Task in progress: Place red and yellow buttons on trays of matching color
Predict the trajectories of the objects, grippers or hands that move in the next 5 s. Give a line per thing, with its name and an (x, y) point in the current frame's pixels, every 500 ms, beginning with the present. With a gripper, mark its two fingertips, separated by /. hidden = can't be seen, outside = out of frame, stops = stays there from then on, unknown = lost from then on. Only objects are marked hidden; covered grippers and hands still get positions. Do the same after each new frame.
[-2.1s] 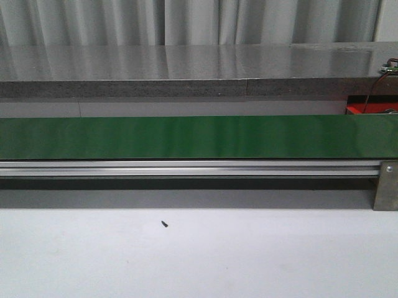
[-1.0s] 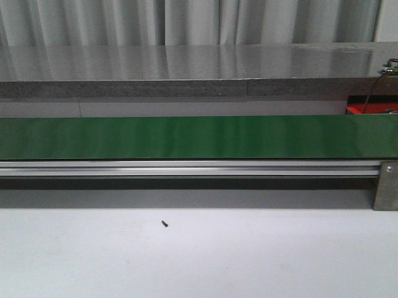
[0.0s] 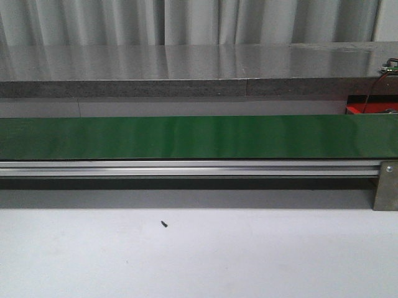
red push button with yellow tab: hidden hidden hidden (3, 125) (13, 121) (28, 115) (51, 114) (74, 114) (98, 114) (120, 114) (143, 114)

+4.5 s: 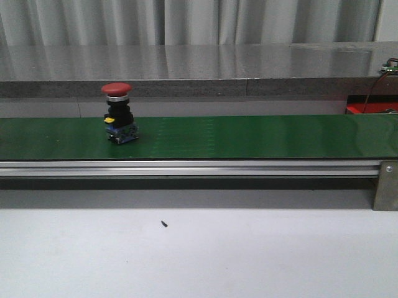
red push button with yellow tab: (120, 114) (143, 114) (166, 114) (190, 113) (215, 113) (239, 113) (262, 112) (288, 112) (314, 112) (338, 112) hidden
red push button with black body: hidden hidden hidden (6, 123) (18, 115) (38, 113) (60, 112) (84, 112) (108, 112) (133, 112) (156, 112)
robot's right gripper: outside outside outside outside outside outside outside (376, 13)/outside (333, 62)/(374, 63) (335, 109)/(359, 105) (360, 74)/(382, 72)

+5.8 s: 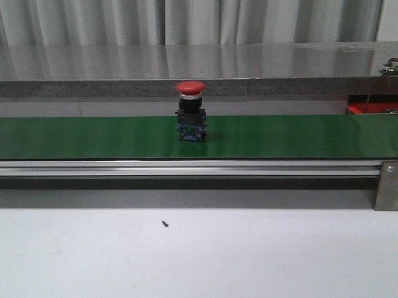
red push button with black body: (191, 111) (216, 111) (240, 111) (266, 111) (290, 111) (313, 111) (336, 112) (364, 77) (396, 74) hidden hidden
robot's right gripper: outside outside outside outside (350, 66)/(382, 63) (312, 102)/(343, 96) (316, 117)/(333, 115) (353, 61)/(371, 60) (394, 61)/outside (397, 103)/outside (395, 116)/outside

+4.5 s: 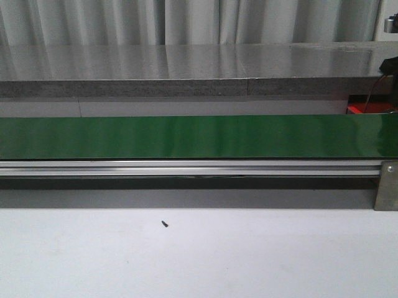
robot's right gripper: (397, 103)/outside (395, 116)/outside (397, 99)/outside outside outside outside stops

